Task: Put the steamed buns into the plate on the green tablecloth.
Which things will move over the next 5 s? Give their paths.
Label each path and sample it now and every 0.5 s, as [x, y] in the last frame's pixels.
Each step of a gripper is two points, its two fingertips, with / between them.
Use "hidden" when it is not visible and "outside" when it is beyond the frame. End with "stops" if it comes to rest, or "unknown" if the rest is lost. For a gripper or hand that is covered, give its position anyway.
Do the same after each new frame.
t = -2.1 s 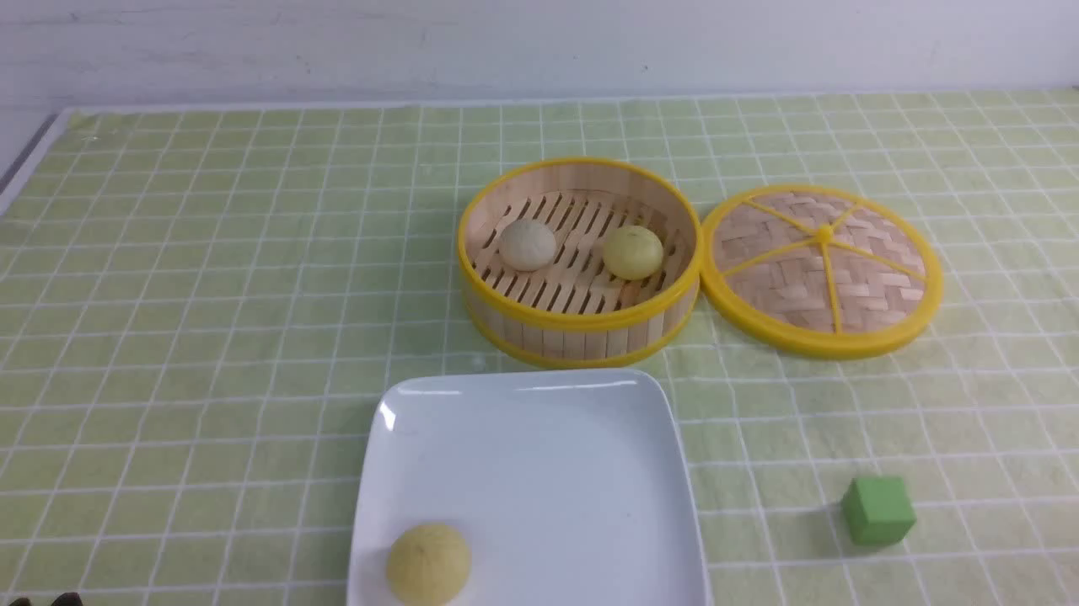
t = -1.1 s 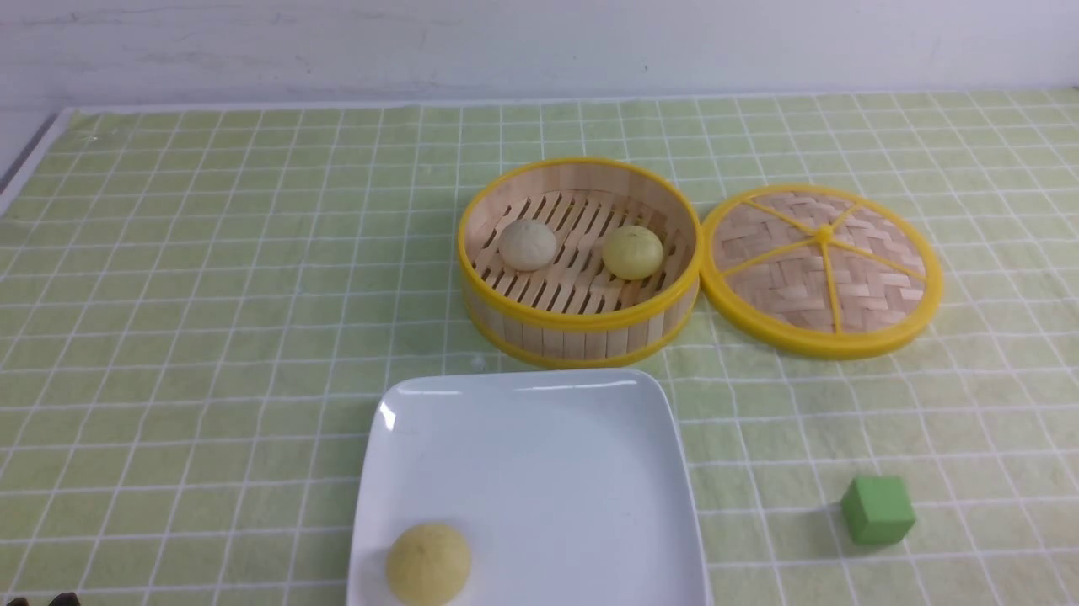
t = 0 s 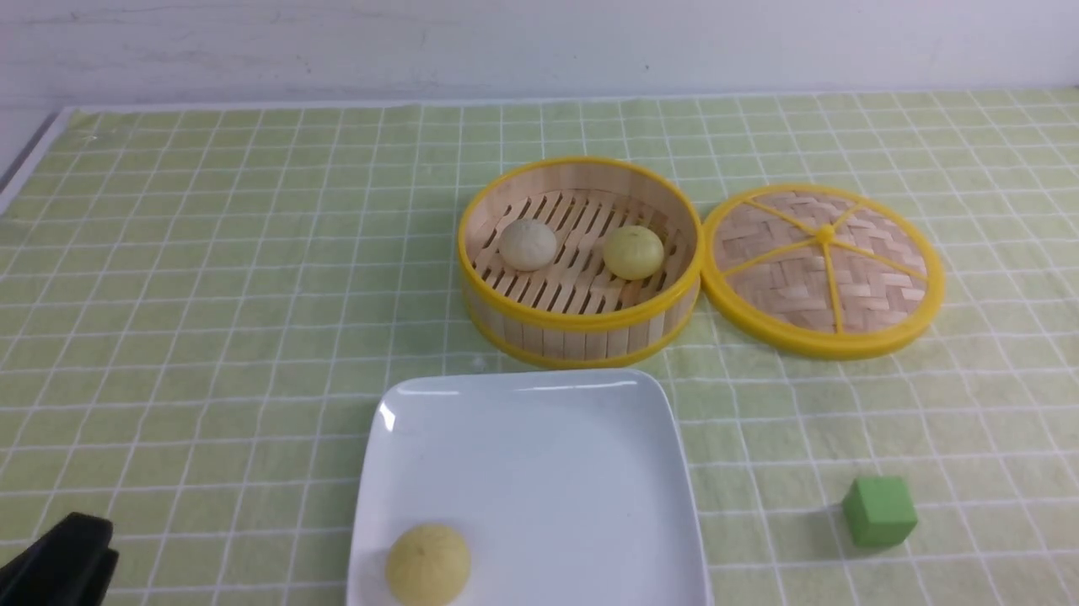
yellow steamed bun: [632, 253] [632, 253] [632, 253] [632, 253] [632, 256] [654, 266] [606, 487] stops
white steamed bun: [528, 244] [528, 244] [528, 244] [528, 244] [528, 244] [528, 244] [528, 244] [528, 244] [528, 244] [527, 244] [516, 226]
robot's left gripper: [93, 556]/[87, 530] [104, 573]/[104, 573] outside outside outside outside outside/[190, 604] [166, 538]/[191, 529] [405, 312]/[407, 311] [503, 236]/[553, 231] [506, 240]/[549, 237]
robot's right gripper: outside outside [756, 458]/[758, 458] [648, 254]/[666, 249] [624, 264]/[644, 258] [663, 270]/[666, 269] [596, 489]/[632, 470] [839, 310]/[842, 308] [976, 511]/[976, 511] [971, 524]/[972, 524] [926, 472]/[927, 471]

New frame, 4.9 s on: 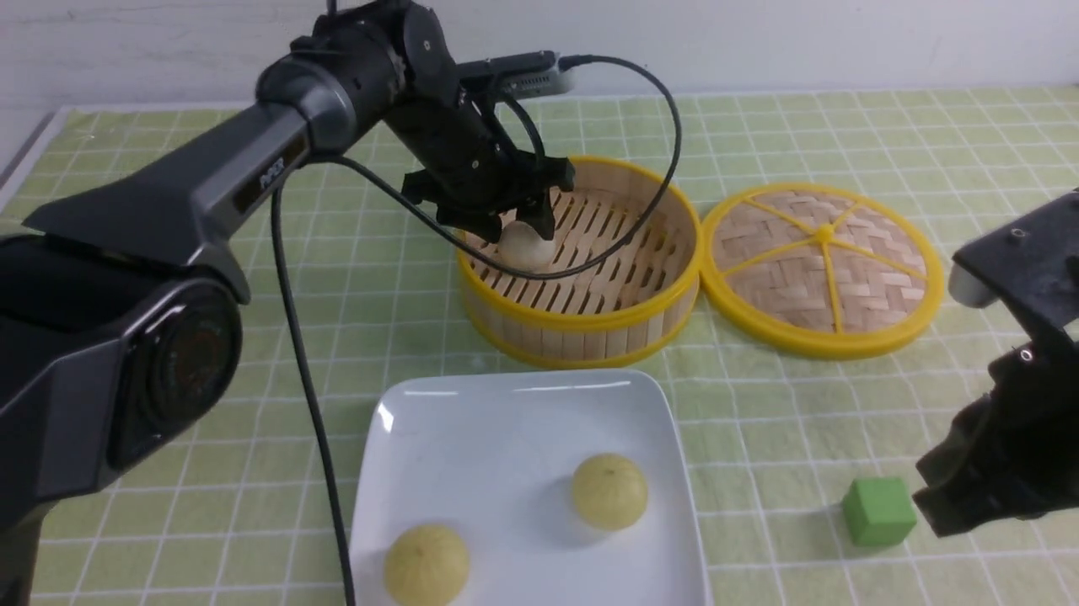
white steamed bun: [526, 246] [478, 145] [432, 297] [442, 438] [454, 458] stops
robot's left gripper: [503, 232]/[551, 229] [515, 213]/[517, 213] [360, 242]/[365, 242] [426, 430]/[458, 429] [422, 426]/[479, 423] [420, 426]/[477, 423] [420, 424]/[477, 421] [432, 427]/[464, 425] [441, 386]/[444, 386] [344, 266]/[344, 267] [94, 334]/[95, 334]
robot's right gripper: [930, 476]/[931, 475] [920, 475]/[923, 473] [918, 475]/[922, 473] [944, 478]/[950, 475] outside outside outside outside outside outside outside

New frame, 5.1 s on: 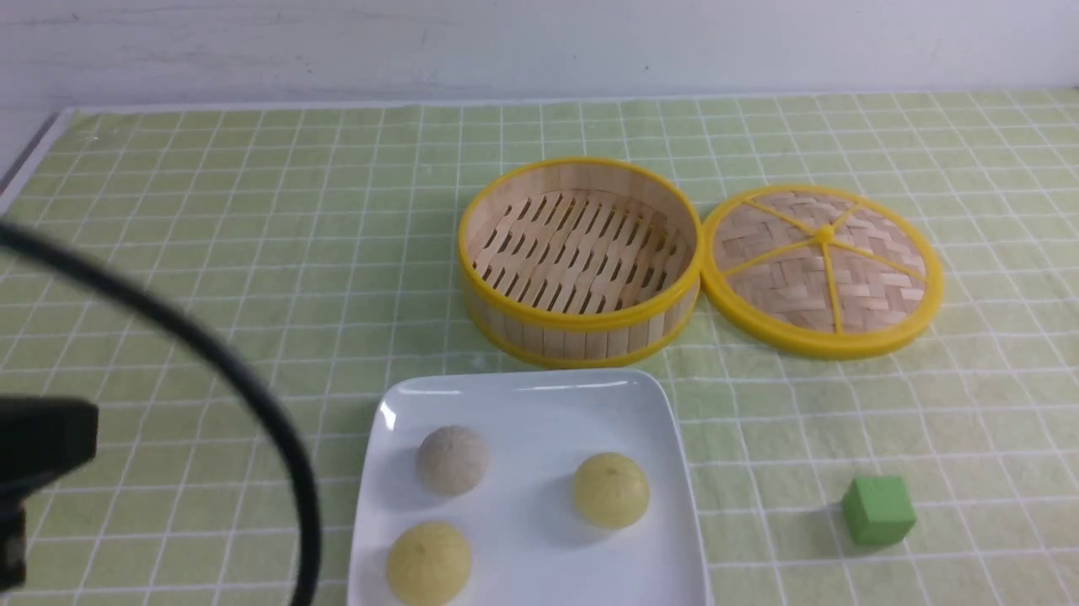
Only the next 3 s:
robot's left gripper: [73, 422]/[73, 422] [91, 344]/[91, 344] [138, 516]/[140, 516] [41, 602]/[46, 601] outside stops

